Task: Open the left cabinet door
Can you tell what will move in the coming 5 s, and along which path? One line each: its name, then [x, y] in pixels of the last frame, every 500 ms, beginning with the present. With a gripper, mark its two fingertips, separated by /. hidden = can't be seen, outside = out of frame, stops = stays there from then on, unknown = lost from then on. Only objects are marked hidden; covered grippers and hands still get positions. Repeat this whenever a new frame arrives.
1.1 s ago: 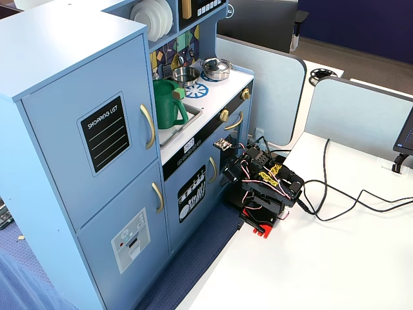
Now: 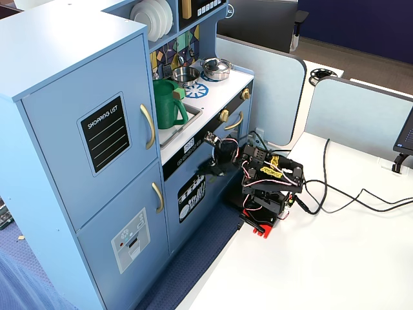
blue cabinet door with shopping list: [100, 129] [100, 129] [101, 129] [102, 130] [108, 134] [109, 134] [111, 136] [120, 146] [123, 152] stops
black robot gripper: [197, 174]/[199, 168] [175, 152]/[176, 143] [159, 142]/[159, 131] [152, 151]/[151, 137] [166, 151]/[167, 136] [167, 147]/[168, 133] [165, 146]/[165, 134] [170, 159]/[170, 145] [184, 159]/[184, 148] [215, 181]/[214, 176] [221, 188]/[220, 184]

